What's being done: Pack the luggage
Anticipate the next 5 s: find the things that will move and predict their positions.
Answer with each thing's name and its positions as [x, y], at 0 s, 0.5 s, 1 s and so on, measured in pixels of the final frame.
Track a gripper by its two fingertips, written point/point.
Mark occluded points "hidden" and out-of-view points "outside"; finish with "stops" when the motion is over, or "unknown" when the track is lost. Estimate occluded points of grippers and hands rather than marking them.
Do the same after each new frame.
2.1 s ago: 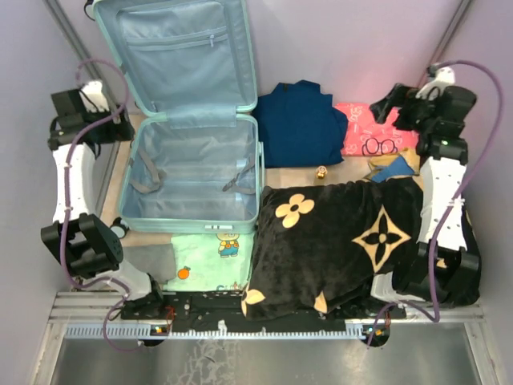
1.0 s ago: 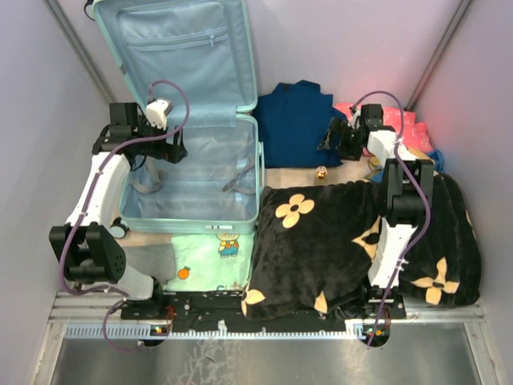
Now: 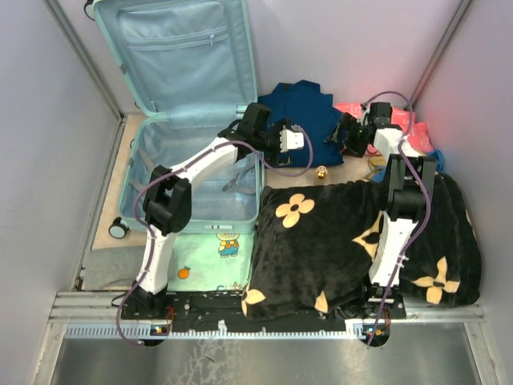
navy blue folded garment: [300, 126] [300, 126] [300, 124] [299, 121] [297, 118] [294, 115] [292, 111] [298, 104] [298, 87] [271, 66] [202, 113]
robot's left gripper: [289, 136]/[289, 161] [295, 148]/[292, 172] [296, 152]/[296, 155] [296, 147]/[297, 150] [298, 144]/[299, 147] [297, 139]/[298, 142] [290, 108]/[300, 128] [269, 89]/[283, 108] [230, 85]/[249, 100] [183, 93]/[205, 105] [115, 111]/[146, 114]
robot's right gripper: [324, 142]/[340, 153] [322, 140]/[336, 151] [322, 140]/[337, 153] [320, 133]/[331, 149] [311, 131]/[319, 149] [309, 126]/[309, 127] [306, 106]/[306, 107] [309, 92]/[309, 93] [316, 66]/[317, 67] [286, 43]/[286, 44] [202, 102]/[202, 101]

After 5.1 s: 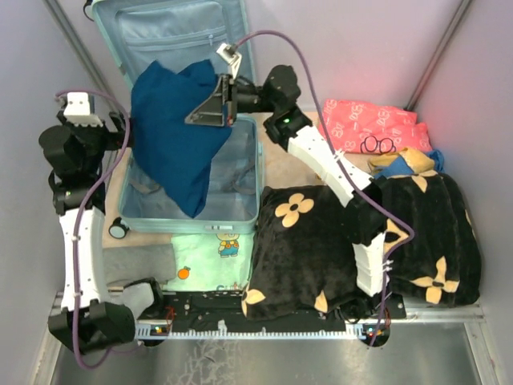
navy blue folded garment: [179, 132] [189, 150] [200, 168] [203, 176] [205, 180] [204, 183] stops
robot's left gripper: [100, 117]/[132, 118] [101, 132]/[132, 132] [136, 161]/[158, 163] [158, 170]/[178, 171] [171, 189]/[175, 189] [158, 190]/[177, 192] [163, 171]/[181, 177] [161, 187]/[180, 193] [121, 186]/[141, 201] [127, 238]/[138, 262] [127, 241]/[133, 267]
robot's right gripper: [186, 122]/[186, 121] [206, 172]/[206, 172] [224, 158]/[225, 157] [225, 165]/[237, 151] [233, 136]/[247, 121] [239, 160]/[242, 157] [237, 160]/[241, 156] [233, 165]/[241, 154] [234, 144]/[249, 126] [244, 149]/[259, 133] [246, 151]/[262, 133]

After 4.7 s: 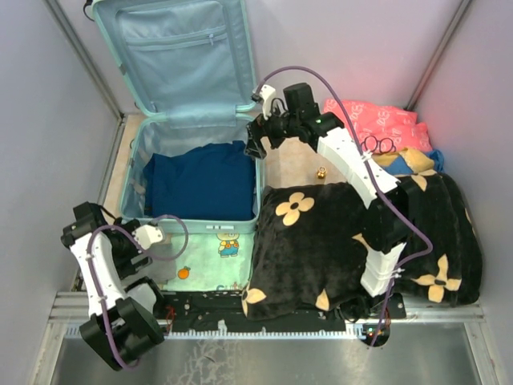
grey cloth: [129, 266] [130, 266] [132, 264] [135, 240] [144, 171] [180, 133] [205, 136] [213, 138] stops
robot's left gripper: [128, 246]/[137, 271] [131, 244]/[135, 270] [137, 258]/[138, 262] [134, 232]/[134, 234] [130, 164]/[130, 166] [177, 122]/[177, 124] [216, 132]/[216, 133] [223, 125]/[227, 146] [193, 111]/[203, 138] [186, 194]/[192, 222] [195, 238]/[196, 264]
robot's right gripper: [245, 152]/[260, 135] [247, 152]/[262, 135] [248, 152]/[264, 134] [248, 151]/[264, 134] [248, 150]/[265, 133] [265, 139]/[283, 124] [282, 134]/[301, 121] [289, 130]/[309, 120] [288, 138]/[307, 127] [280, 159]/[297, 142] [277, 162]/[293, 145]

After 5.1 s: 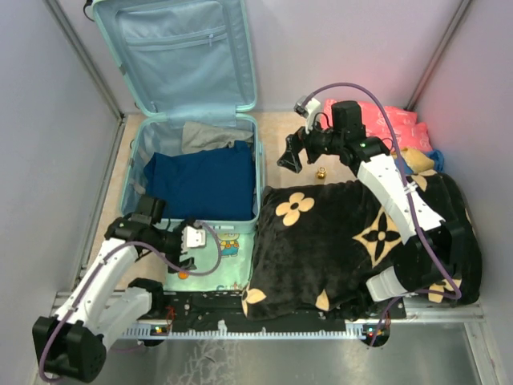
mint green cartoon-print cloth: [209, 261] [209, 261] [210, 261] [204, 262] [204, 241] [185, 169] [198, 150] [205, 140] stops
pink patterned bag with glasses print: [372, 128] [372, 128] [372, 128] [372, 128] [372, 128] [372, 128] [372, 128] [372, 128] [372, 128] [368, 129] [345, 132]
robot's left gripper: [198, 241]/[197, 267] [217, 246]/[211, 273] [220, 250]/[213, 270] [208, 265]/[208, 265] [203, 236]/[203, 236] [184, 162]/[184, 162] [186, 112]/[186, 113] [210, 126]/[208, 147] [212, 100]/[224, 124] [248, 103]/[264, 122] [258, 112]/[275, 119]
robot's right gripper: [278, 162]/[294, 145] [280, 162]/[297, 144] [282, 163]/[298, 144] [282, 162]/[299, 144] [282, 162]/[299, 144] [280, 160]/[297, 142] [282, 156]/[300, 140] [298, 147]/[317, 134] [323, 128]/[344, 123] [314, 139]/[334, 134] [294, 144]/[309, 140]

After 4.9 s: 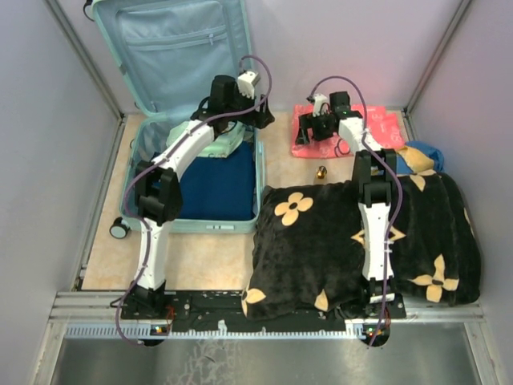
pink patterned bag with glasses print: [346, 132] [340, 133] [341, 133] [341, 133] [339, 132] [341, 125] [327, 102] [290, 107] [228, 143] [197, 169] [195, 173]
robot's left gripper: [257, 112]/[275, 119] [291, 130]/[312, 136] [284, 145]/[307, 148] [287, 150]/[309, 151] [305, 147]/[305, 147] [312, 131]/[312, 131] [308, 100]/[308, 100] [240, 100]/[240, 100] [163, 133]/[163, 133] [155, 178]/[155, 178] [133, 174]/[153, 179]
robot's right gripper: [294, 144]/[309, 140] [327, 115]/[347, 115] [375, 118]/[399, 121] [366, 137]/[387, 140] [364, 138]/[366, 138] [367, 121]/[368, 121] [374, 96]/[375, 96] [323, 89]/[323, 89] [239, 128]/[240, 127] [225, 180]/[225, 180] [231, 178]/[246, 166]

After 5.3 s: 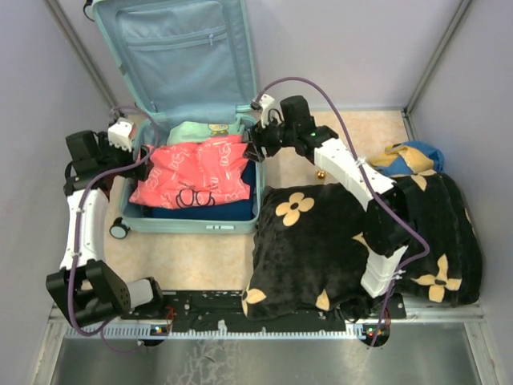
small gold bottle: [321, 172] hidden hidden [321, 172] [321, 172] [321, 172] [320, 172] [310, 144] [279, 132] [263, 136] [256, 141]
robot's left gripper: [127, 153]/[153, 163] [161, 173]/[180, 184] [156, 181]/[174, 195] [166, 149]/[183, 169] [191, 149]/[207, 166] [194, 147]/[210, 159] [193, 143]/[210, 156] [193, 126]/[210, 141] [226, 111]/[239, 141] [249, 124]/[255, 149] [253, 136]/[257, 149]
robot's right gripper: [243, 156]/[252, 146] [222, 195]/[231, 176] [231, 203]/[237, 181] [273, 158]/[287, 139] [316, 156]/[336, 149] [310, 172]/[327, 168] [314, 178]/[323, 176] [311, 145]/[319, 144] [278, 123]/[284, 121] [256, 140]/[261, 137] [253, 142]/[260, 139]

